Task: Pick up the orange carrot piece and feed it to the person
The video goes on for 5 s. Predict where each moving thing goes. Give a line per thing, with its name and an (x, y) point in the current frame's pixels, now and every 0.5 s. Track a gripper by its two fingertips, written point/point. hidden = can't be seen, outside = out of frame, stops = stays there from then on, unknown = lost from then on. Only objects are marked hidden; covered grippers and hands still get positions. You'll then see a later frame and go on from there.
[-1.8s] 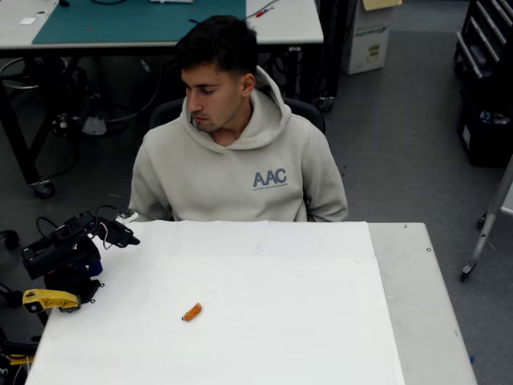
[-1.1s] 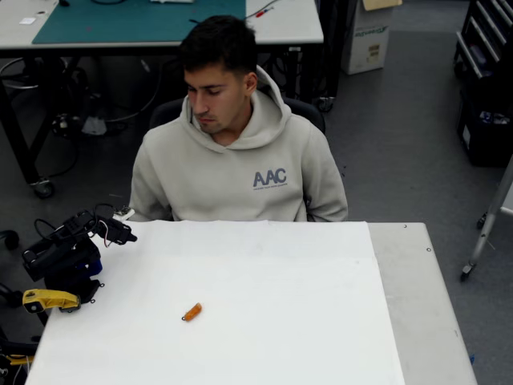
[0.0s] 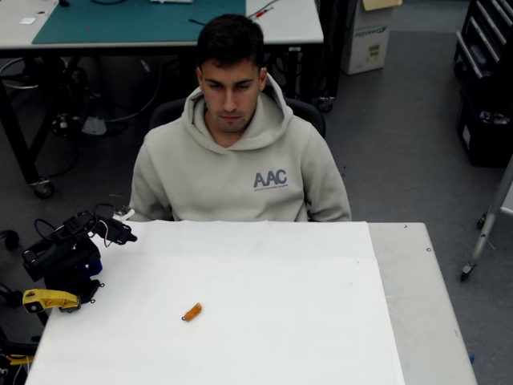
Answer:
gripper: (137, 240)/(137, 240) (137, 240)/(137, 240) (137, 240)/(137, 240) (137, 240)/(137, 240) (138, 240)/(138, 240) (145, 232)/(145, 232) (167, 233)/(167, 233) (170, 258)/(170, 258) (173, 282)/(173, 282) (186, 297)/(186, 297) (183, 308)/(183, 308)

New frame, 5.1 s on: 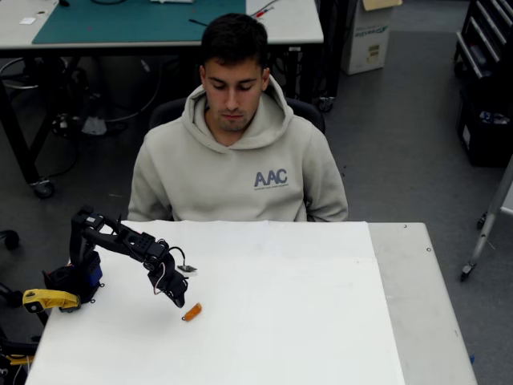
orange carrot piece: (192, 312) (192, 312) (192, 312) (192, 312) (192, 312) (192, 312) (192, 312) (192, 312) (192, 313) (191, 313) (204, 295)
gripper: (183, 308)/(183, 308) (183, 308)/(183, 308) (185, 306)/(185, 306) (184, 308)/(191, 314) (183, 310)/(190, 316) (190, 309)/(197, 314) (191, 311)/(198, 317) (191, 310)/(199, 316) (191, 315)/(197, 320) (183, 325)/(185, 328) (184, 319)/(187, 322)

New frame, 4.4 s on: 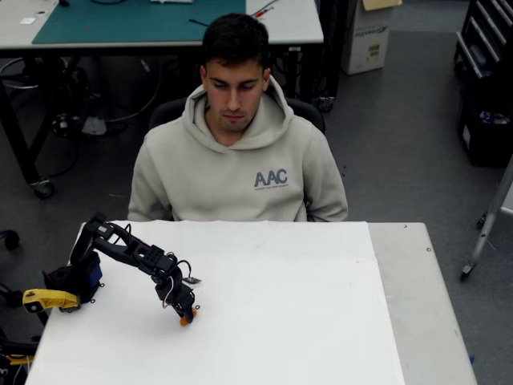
orange carrot piece: (188, 317) (202, 298) (215, 280) (230, 253) (236, 210) (241, 174) (243, 165) (239, 148) (229, 130) (221, 121) (222, 123)
gripper: (186, 323)/(189, 326) (182, 323)/(185, 326) (198, 303)/(201, 305) (231, 257)/(234, 258) (251, 216)/(253, 215) (243, 175)/(245, 174) (243, 162)/(244, 159) (245, 147)/(245, 144) (234, 129)/(232, 127) (226, 120)/(223, 117) (228, 122)/(225, 119)

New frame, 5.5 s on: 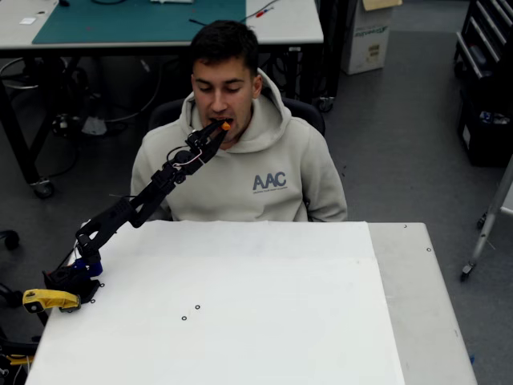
orange carrot piece: (223, 124) (222, 122) (226, 119) (229, 119) stops
gripper: (228, 123)/(226, 120) (228, 123)/(225, 119) (229, 123)/(222, 114) (241, 135)/(233, 126) (241, 137)/(239, 135) (248, 149)/(248, 149) (245, 157)/(245, 157) (221, 162)/(221, 162) (192, 184)/(192, 184) (164, 201)/(164, 201) (154, 214)/(154, 214)

